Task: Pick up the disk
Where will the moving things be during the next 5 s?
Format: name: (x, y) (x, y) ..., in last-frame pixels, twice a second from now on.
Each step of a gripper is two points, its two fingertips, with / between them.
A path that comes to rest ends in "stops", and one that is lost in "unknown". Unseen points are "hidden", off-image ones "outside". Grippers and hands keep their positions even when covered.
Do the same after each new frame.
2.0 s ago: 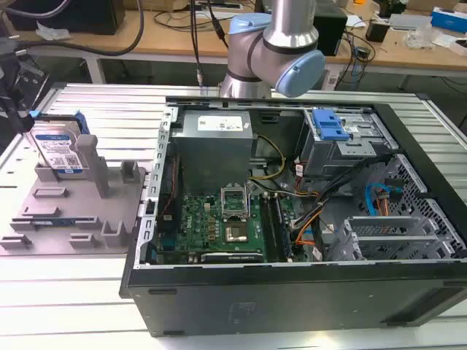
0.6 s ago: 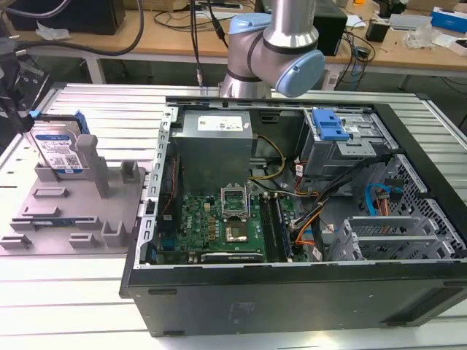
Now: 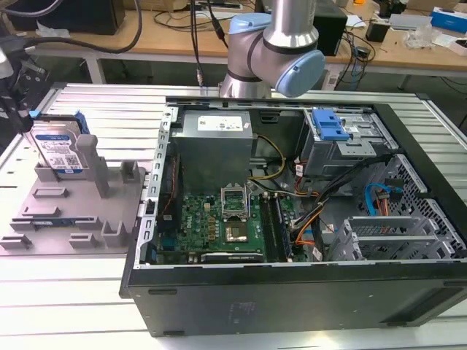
gripper: (23, 128)/(22, 128) (22, 128)/(22, 128) (22, 129)/(21, 129) (21, 129)/(21, 129) (25, 128)/(15, 131) (33, 124)/(6, 135) (33, 123)/(4, 137) (32, 123)/(5, 138) (31, 123)/(6, 140) (30, 123)/(7, 141) (28, 124)/(9, 142)

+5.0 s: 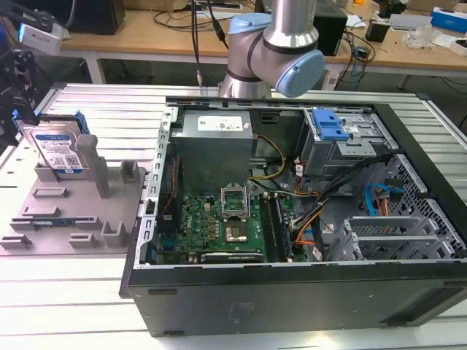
gripper: (28, 124)/(9, 142) (28, 124)/(9, 142) (29, 123)/(10, 142) (33, 118)/(16, 136) (40, 111)/(24, 128) (45, 104)/(31, 120) (49, 100)/(36, 116) (48, 101)/(36, 116) (43, 101)/(31, 115) (37, 101)/(25, 115) (34, 101)/(22, 115)

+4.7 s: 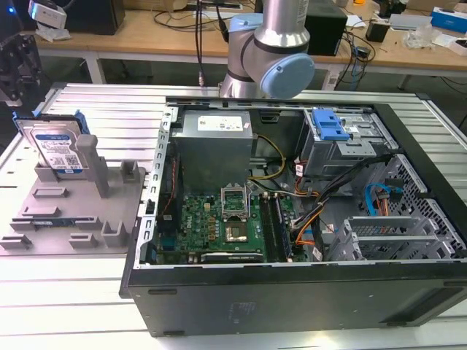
gripper: (35, 101)/(24, 115) (32, 102)/(21, 116) (31, 105)/(20, 119) (32, 106)/(21, 120) (33, 108)/(22, 123) (34, 110)/(23, 125) (35, 112)/(24, 127) (34, 116)/(27, 126) (35, 118)/(28, 127) (36, 119)/(28, 129) (37, 121)/(30, 131)

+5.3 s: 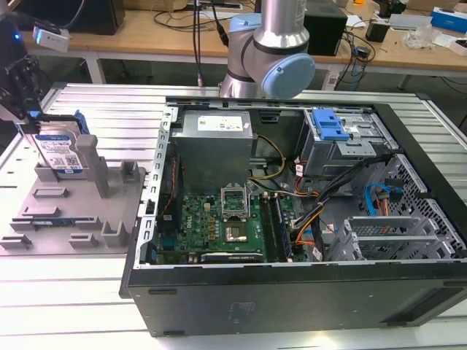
hard disk in blue caddy: (59, 145) (59, 145) (59, 145) (59, 145) (58, 143) (57, 139) (52, 128) (47, 115) (41, 101) (36, 88) (30, 72)
gripper: (37, 122)/(30, 132) (38, 123)/(31, 133) (39, 125)/(32, 134) (39, 125)/(33, 134) (39, 125)/(33, 134) (36, 120)/(30, 129) (28, 103)/(21, 112) (22, 91)/(15, 99) (16, 77)/(8, 85) (8, 60)/outside (2, 44)/outside

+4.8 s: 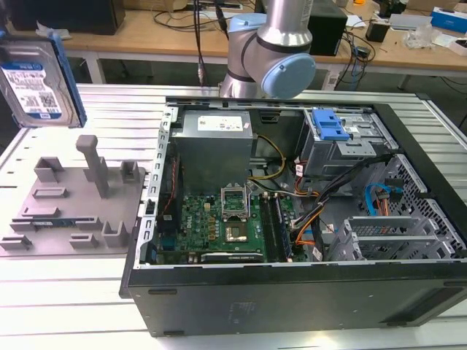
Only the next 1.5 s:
hard disk in blue caddy: (34, 81) (26, 59) (22, 46) (20, 41)
gripper: (4, 51)/outside outside outside outside

